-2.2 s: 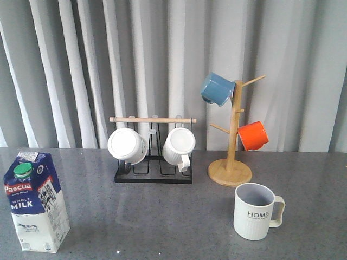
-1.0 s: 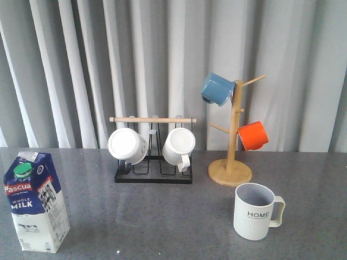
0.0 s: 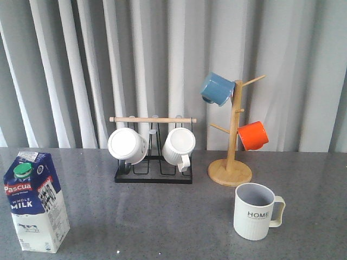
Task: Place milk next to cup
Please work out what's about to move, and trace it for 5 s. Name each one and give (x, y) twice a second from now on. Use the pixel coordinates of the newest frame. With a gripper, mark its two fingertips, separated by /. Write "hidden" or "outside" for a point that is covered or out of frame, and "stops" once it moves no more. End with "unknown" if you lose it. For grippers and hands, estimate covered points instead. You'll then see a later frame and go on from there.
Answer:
white HOME mug: (256, 211) (256, 211) (256, 211) (256, 211) (256, 211) (256, 211) (256, 211) (255, 211) (242, 198) (217, 195) (191, 227)
robot's right gripper: outside outside outside outside (318, 187)/outside (287, 217)/(311, 218) (280, 217)/(303, 216) (278, 215)/(300, 214) (267, 211)/(270, 211) (225, 185)/(226, 184) (216, 229)/(217, 229)

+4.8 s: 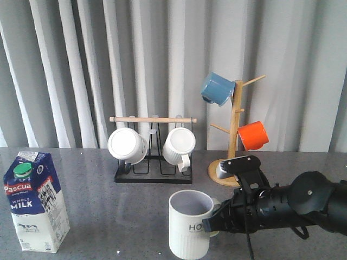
white HOME mug: (192, 224) (191, 231) (189, 237) stops
robot's left gripper: outside outside outside outside outside outside outside outside/(18, 149) outside/(26, 159) (6, 169)/(34, 168) (16, 185)/(42, 184)
robot's right gripper: (213, 217)/(214, 217) (215, 235)/(219, 233) (211, 235)/(227, 228) (260, 224)/(274, 216) outside outside outside stops

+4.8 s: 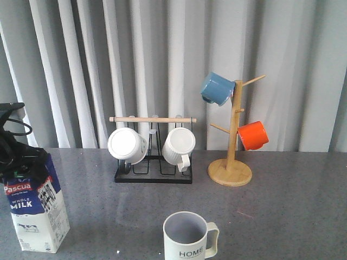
blue and white milk carton: (37, 202) (36, 203) (97, 166) (113, 164) (119, 178) (124, 198) (126, 202) (127, 203) (129, 205) (130, 207) (131, 208)
robot's left gripper: (14, 182)/(41, 181) (21, 187)/(39, 186) (72, 157)/(83, 153) (111, 143)/(124, 141) (99, 158)/(113, 157) (110, 181)/(123, 180) (113, 186)/(126, 185) (115, 186)/(129, 185) (115, 186)/(129, 185) (114, 186)/(132, 184) (117, 182)/(135, 179)

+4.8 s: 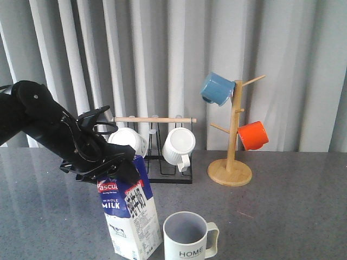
robot's left gripper: (117, 185)/(136, 183) (111, 165)/(131, 162) (63, 106)/(83, 104) outside outside outside outside outside stops

